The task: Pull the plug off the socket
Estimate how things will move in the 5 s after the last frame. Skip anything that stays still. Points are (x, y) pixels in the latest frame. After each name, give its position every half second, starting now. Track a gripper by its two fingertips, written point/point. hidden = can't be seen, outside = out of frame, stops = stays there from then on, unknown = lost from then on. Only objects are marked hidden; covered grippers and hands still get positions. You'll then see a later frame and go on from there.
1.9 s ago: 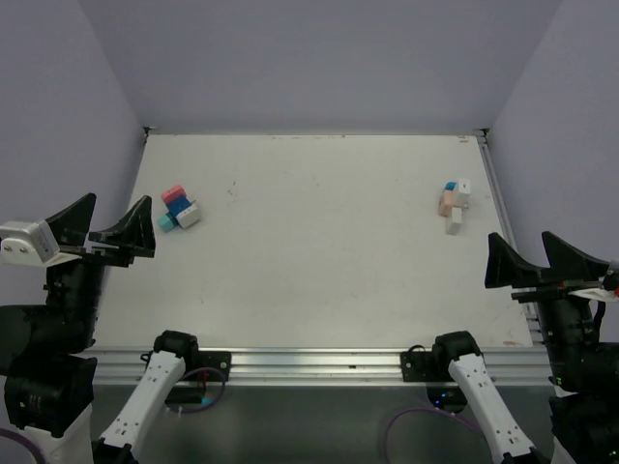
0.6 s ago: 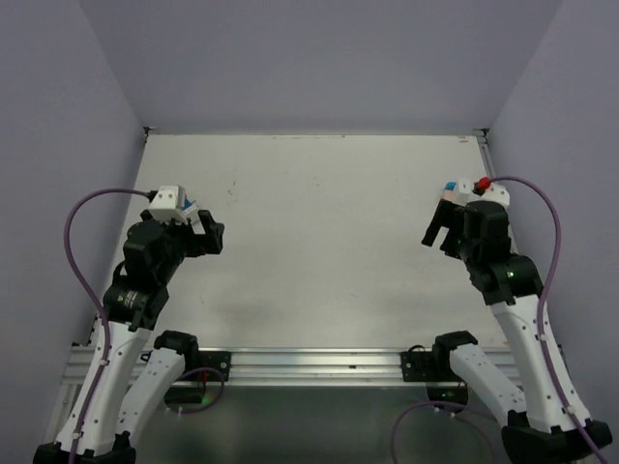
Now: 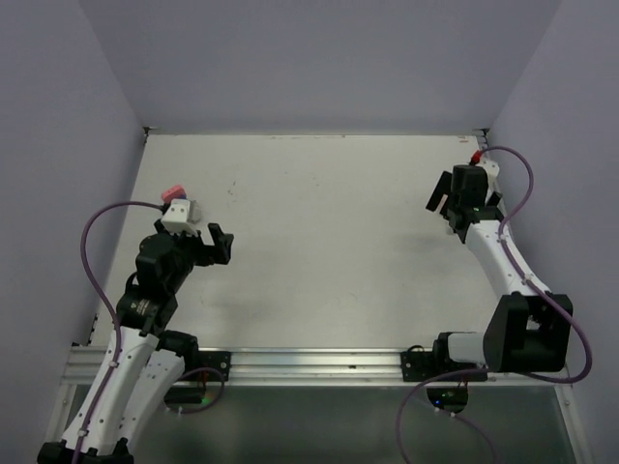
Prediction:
peach cube socket: (448, 203) (448, 203) (446, 204) (443, 204) (426, 203) (389, 206) (380, 209) hidden hidden hidden (339, 239)
blue plug: hidden hidden hidden (440, 188) (426, 188) (391, 191) (386, 194) (388, 194) hidden hidden (335, 223)
white square charger plug: hidden hidden hidden hidden hidden (391, 195) (394, 197) hidden hidden hidden (349, 225)
white oblong charger plug: (454, 221) (454, 221) (453, 221) (451, 221) (433, 222) hidden (375, 227) hidden hidden hidden (339, 264)
robot's left gripper: (198, 232)/(232, 235) (201, 231)/(235, 235) (200, 231)/(234, 234) (200, 230)/(234, 234) (200, 231)/(234, 234) (200, 231)/(234, 234) (201, 231)/(235, 235) (202, 232)/(236, 236) (202, 232)/(236, 236) (204, 233)/(237, 235) (226, 242)/(254, 241)
robot's right gripper: (440, 204)/(472, 217) (437, 197)/(468, 208) (436, 192)/(465, 200) (439, 196)/(461, 201) (430, 198)/(448, 201) (380, 218)/(398, 215) (375, 224)/(395, 221) (368, 229)/(391, 233) (367, 225)/(386, 231) (371, 226)/(381, 228) (346, 257)/(355, 254)

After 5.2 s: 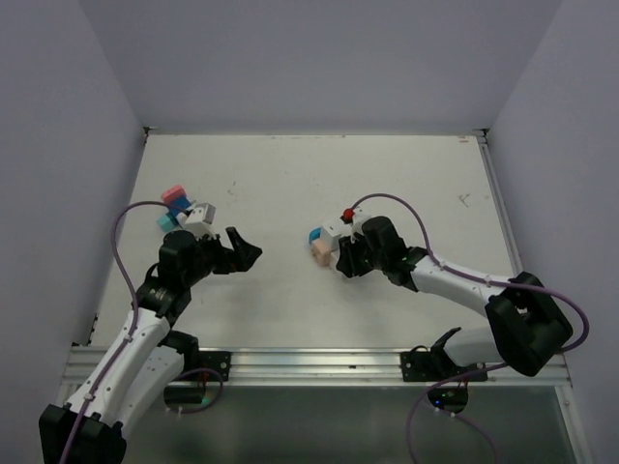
peach cube socket: (323, 251) (312, 258) (305, 259) (301, 261) (299, 263) (297, 263) (296, 264) (295, 264) (294, 263) (284, 255) (284, 260)
blue plug: (316, 236) (307, 243) (300, 245) (297, 245) (295, 245) (294, 245) (293, 245) (292, 245) (293, 243) (283, 237) (286, 243)
white square charger plug: (332, 235) (323, 244) (316, 246) (312, 247) (309, 249) (308, 249) (307, 249) (307, 249) (308, 249) (298, 242) (301, 249)
white oblong charger plug: (339, 264) (329, 273) (320, 275) (315, 277) (311, 279) (309, 280) (306, 281) (305, 281) (304, 280) (296, 272) (293, 280)
robot's left gripper: (234, 251)/(260, 250) (260, 274)/(279, 263) (277, 276)/(294, 260) (286, 271)/(300, 257) (291, 265)/(300, 254) (287, 268)/(295, 257) (283, 267)/(291, 256) (285, 262)/(293, 250) (286, 262)/(294, 250) (275, 254)/(282, 243) (276, 260)/(286, 251)
robot's right gripper: (338, 265)/(346, 261) (328, 276)/(336, 272) (319, 279)/(326, 275) (314, 280)/(321, 277) (311, 280)/(318, 277) (309, 283)/(316, 280) (305, 286)/(312, 283) (302, 285)/(310, 283) (304, 285)/(312, 285) (296, 301)/(320, 297) (300, 265)/(329, 261)

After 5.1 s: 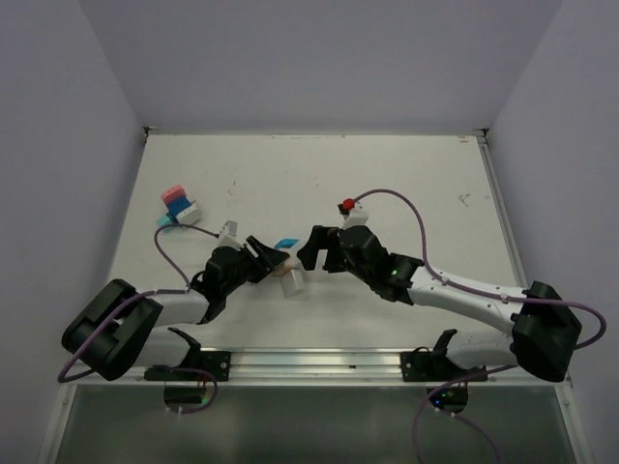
peach cube socket: (284, 262) (287, 264) (289, 265) (295, 261) (297, 258) (295, 255) (287, 255) (288, 255) (290, 255) (291, 258) (295, 261)
blue plug: (286, 245) (289, 246) (291, 246) (297, 243) (300, 240) (298, 238) (289, 239) (290, 239) (292, 239) (293, 241) (297, 246)
white square charger plug: (302, 251) (304, 255) (306, 257) (313, 254) (314, 252) (317, 249) (338, 242) (366, 233) (383, 228) stops
robot's right gripper: (299, 253)/(328, 251) (295, 257)/(316, 257) (302, 258)/(312, 258) (313, 253)/(321, 254) (314, 253)/(323, 254) (313, 250)/(323, 251) (333, 241)/(342, 243) (360, 224)/(369, 228) (380, 225)/(386, 230) (378, 221)/(398, 232) (334, 261)/(357, 262)

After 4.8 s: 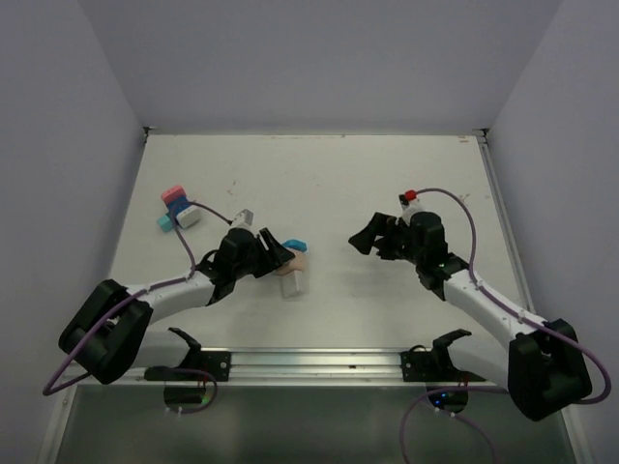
peach cube socket: (292, 261) (294, 261) (290, 263) (289, 264) (287, 266) (286, 268) (286, 267) (292, 245) (293, 237) (286, 219) (280, 201)
blue plug: (294, 246) (296, 246) (292, 246) (290, 247) (287, 247) (285, 249) (286, 248) (292, 224) (292, 217) (283, 200) (275, 184)
white oblong charger plug: (294, 283) (297, 284) (295, 284) (295, 284) (296, 285) (295, 287) (295, 287) (303, 267) (307, 264) (333, 260) (359, 257)
robot's left gripper: (279, 261)/(293, 254) (282, 262)/(295, 254) (278, 264)/(290, 254) (278, 264)/(290, 255) (275, 267)/(294, 253) (280, 270)/(297, 255) (281, 268)/(293, 257) (285, 241)/(298, 230) (284, 237)/(297, 227) (259, 183)/(270, 171) (261, 186)/(275, 178)
robot's right gripper: (350, 240)/(373, 243) (312, 281)/(336, 279) (294, 287)/(312, 284) (292, 284)/(300, 282) (293, 284)/(301, 282) (292, 286)/(300, 284) (292, 286)/(300, 284) (297, 265)/(305, 262) (298, 264)/(306, 261) (313, 302)/(321, 299) (346, 257)/(354, 257)

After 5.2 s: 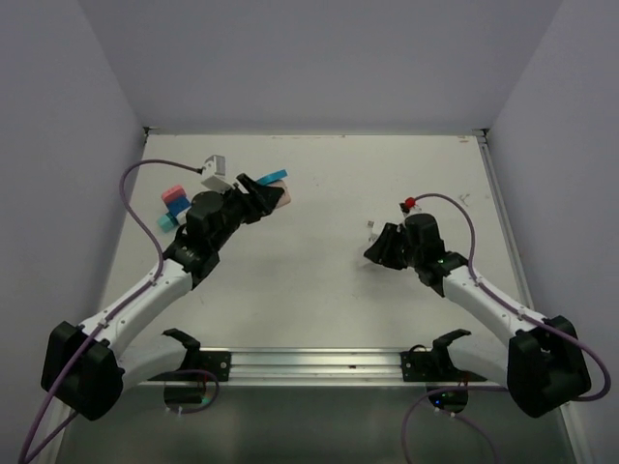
peach cube socket: (278, 194) (281, 229) (279, 249) (279, 260) (283, 267) (285, 270) (286, 273) (287, 276) (290, 280) (292, 274) (295, 267)
blue plug: (272, 178) (282, 213) (283, 233) (284, 245) (291, 253) (293, 255) (295, 254) (296, 254) (300, 257) (304, 251) (307, 244)
white oblong charger plug: (368, 255) (403, 253) (406, 247) (403, 245) hidden hidden hidden (403, 245) hidden hidden hidden
robot's left gripper: (266, 195)/(281, 189) (274, 228)/(290, 230) (270, 243)/(285, 250) (267, 248)/(281, 259) (276, 255)/(288, 266) (281, 260)/(291, 272) (282, 262)/(291, 274) (285, 266)/(293, 279) (287, 268)/(295, 282) (293, 276)/(297, 290) (300, 258)/(304, 273)
robot's right gripper: (366, 253)/(374, 255) (412, 252)/(418, 258) (402, 234)/(409, 242) (411, 233)/(434, 249) (336, 235)/(359, 227) (291, 274)/(311, 253) (295, 264)/(317, 244) (301, 255)/(324, 237) (308, 255)/(327, 236) (310, 263)/(323, 244) (304, 263)/(309, 243)

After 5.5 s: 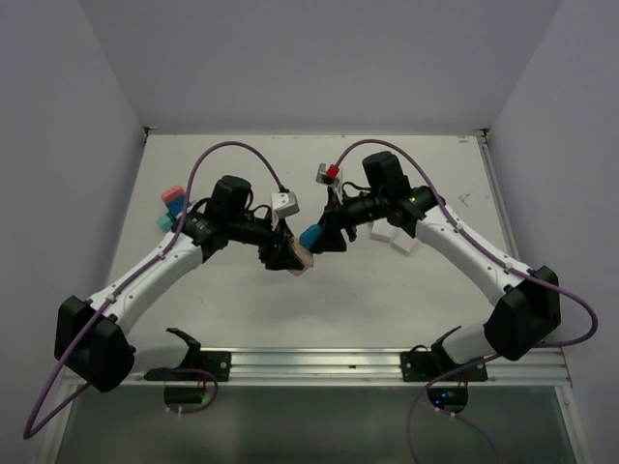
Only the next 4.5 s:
peach cube socket: (298, 259) (299, 254) (301, 248) (303, 245) (305, 245) (301, 280) (302, 292) (304, 279) (305, 267) (307, 258)
blue plug: (311, 236) (312, 232) (313, 226) (313, 223) (316, 222) (327, 217) (352, 212) (372, 256) stops
robot's left gripper: (301, 248)/(304, 265) (298, 242)/(304, 258) (299, 236)/(308, 252) (299, 233)/(309, 249) (300, 232)/(311, 248) (297, 262)/(308, 275) (294, 286)/(307, 296) (297, 269)/(311, 278) (291, 261)/(305, 269) (302, 243)/(317, 249)
robot's right gripper: (310, 250)/(313, 234) (307, 236)/(323, 220) (312, 212)/(339, 216) (302, 208)/(328, 215) (300, 215)/(319, 221) (306, 219)/(327, 225) (335, 198)/(356, 206) (360, 259)/(383, 259) (358, 263)/(384, 259) (355, 242)/(388, 238)

